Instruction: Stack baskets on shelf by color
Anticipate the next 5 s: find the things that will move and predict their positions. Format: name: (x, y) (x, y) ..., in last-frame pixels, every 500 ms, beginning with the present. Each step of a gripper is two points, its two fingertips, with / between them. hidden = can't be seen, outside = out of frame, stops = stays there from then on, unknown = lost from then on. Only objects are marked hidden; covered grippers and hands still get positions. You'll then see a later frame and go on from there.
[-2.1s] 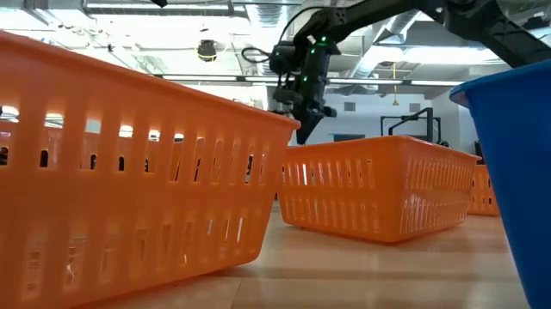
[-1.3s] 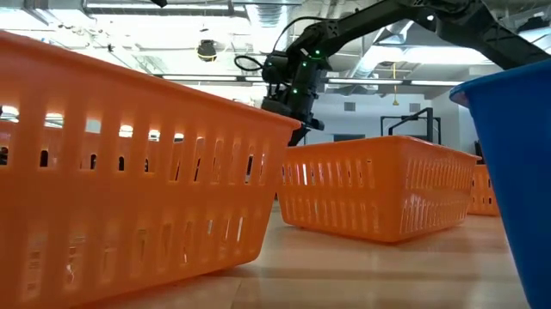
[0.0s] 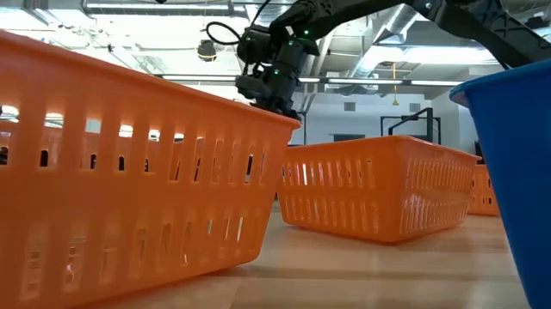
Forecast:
robot's right gripper: (256, 144)/(256, 144) (255, 142)/(255, 142) (259, 154)/(259, 154) (249, 148)/(249, 148) (273, 138)/(273, 138) (329, 114)/(329, 114) (358, 83)/(358, 83) (379, 98)/(379, 98) (358, 142)/(358, 142) (346, 157)/(346, 157) (320, 138)/(320, 138)

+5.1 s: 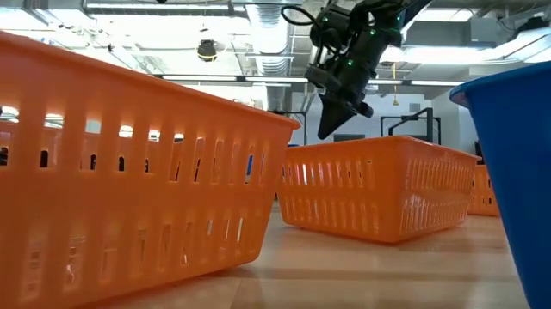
robot's right gripper: (321, 137)/(321, 137) (350, 139)/(350, 139) (353, 140)/(353, 140) (345, 144)/(345, 144) (344, 142)/(344, 142) (364, 165)/(364, 165) (369, 167)/(369, 167) (362, 165)/(362, 165) (349, 158)/(349, 158) (332, 150)/(332, 150) (348, 160)/(348, 160)

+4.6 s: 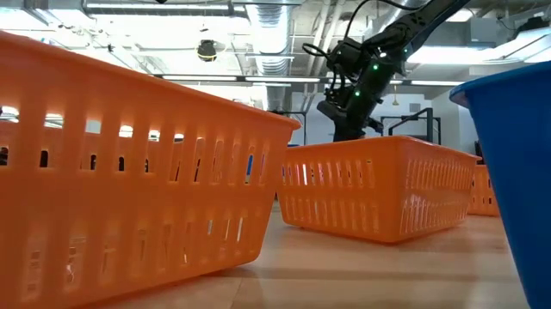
blue slotted plastic basket: (522, 172) (522, 172) (522, 172) (522, 172) (519, 173) (500, 181) (486, 185) stops
robot's right gripper: (332, 151)/(332, 151) (346, 158)/(346, 158) (346, 158)/(346, 158) (335, 150)/(335, 150) (340, 159)/(340, 159) (310, 166)/(310, 166) (319, 158)/(319, 158) (322, 163)/(322, 163) (326, 164)/(326, 164) (351, 92)/(351, 92) (456, 27)/(456, 27)

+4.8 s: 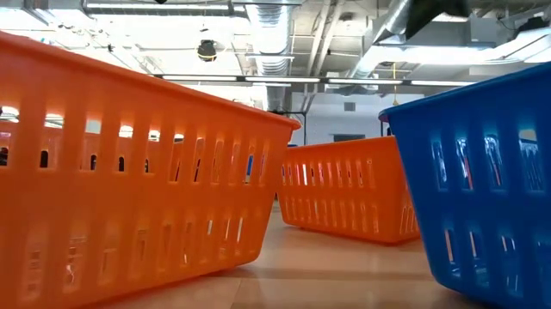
orange slotted plastic basket: hidden hidden hidden hidden hidden hidden (412, 108) (393, 62) (368, 101) (370, 122) (372, 143)
robot's right gripper: (408, 36)/(408, 36) (480, 50)/(481, 50) (471, 107)/(477, 107) (504, 123)/(547, 115) (501, 171)/(547, 167) (486, 209)/(514, 211) (446, 125)/(446, 125) (414, 78)/(415, 78) (389, 114)/(389, 114) (400, 128)/(400, 128) (406, 140)/(406, 140)

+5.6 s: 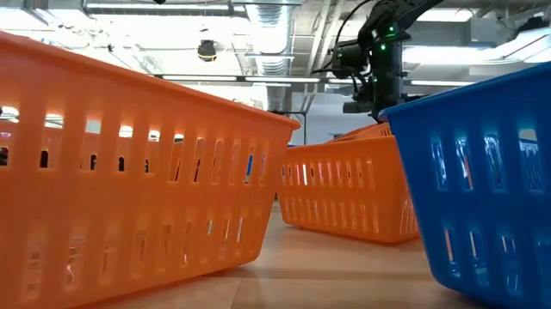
robot's right gripper: (393, 145)/(393, 145) (393, 145)/(393, 145) (394, 147)/(394, 147) (392, 147)/(396, 146) (398, 141)/(402, 140) (370, 114)/(374, 114) (322, 99)/(323, 100) (358, 110)/(358, 110) (379, 146)/(379, 146) (354, 146)/(355, 146) (363, 151)/(363, 151)

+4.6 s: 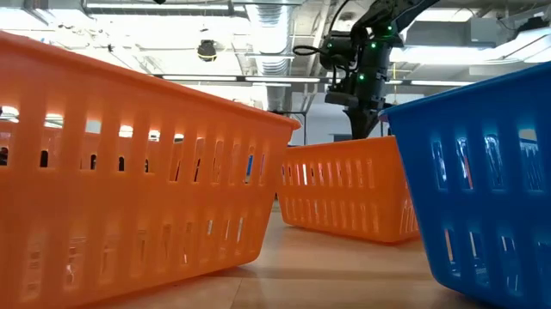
robot's right gripper: (355, 146)/(355, 146) (362, 154)/(362, 154) (345, 150)/(345, 150) (352, 152)/(352, 152) (366, 157)/(366, 157) (347, 152)/(347, 152) (343, 151)/(343, 151) (328, 143)/(328, 143) (371, 155)/(371, 155) (368, 152)/(368, 152) (326, 131)/(326, 131)

